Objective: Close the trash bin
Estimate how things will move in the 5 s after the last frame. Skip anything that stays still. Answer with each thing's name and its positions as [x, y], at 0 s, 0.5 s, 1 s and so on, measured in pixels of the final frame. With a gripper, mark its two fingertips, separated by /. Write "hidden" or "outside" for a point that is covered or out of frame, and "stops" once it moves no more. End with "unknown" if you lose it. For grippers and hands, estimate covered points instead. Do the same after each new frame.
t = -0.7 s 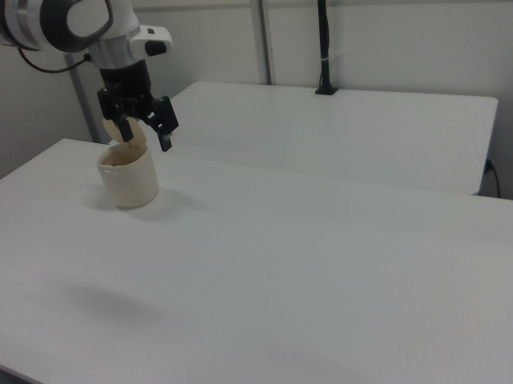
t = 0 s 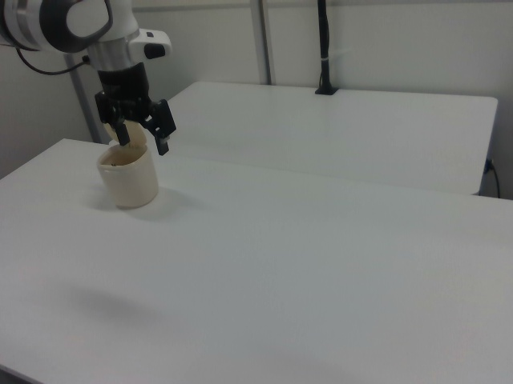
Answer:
cream trash bin lid: [125, 130] [125, 130] [125, 130] [125, 130] [125, 130] [125, 130] [125, 132] [124, 137] [123, 143] [122, 148] [121, 154]
gripper: [164, 152]/[129, 143] [156, 147]/[123, 139] [131, 117]/[118, 107] [124, 94]/[124, 94] [117, 97]/[117, 97] [120, 104]/[120, 104] [115, 115]/[115, 114] [118, 120]/[117, 120] [121, 141]/[121, 141] [121, 155]/[121, 155] [119, 157]/[119, 157]

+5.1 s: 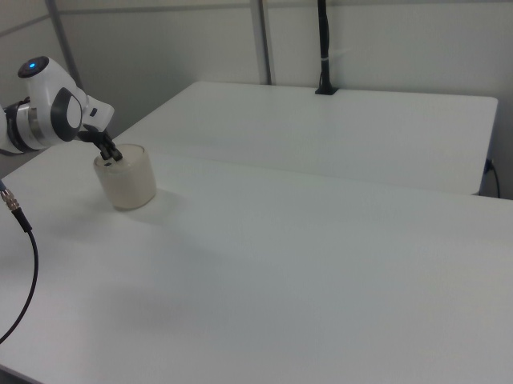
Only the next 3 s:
gripper: [119, 158]/[119, 157] [119, 152]/[118, 152] [113, 124]/[113, 124] [127, 123]/[127, 123] [149, 137]/[132, 129] [168, 138]/[134, 129] [179, 136]/[144, 126]

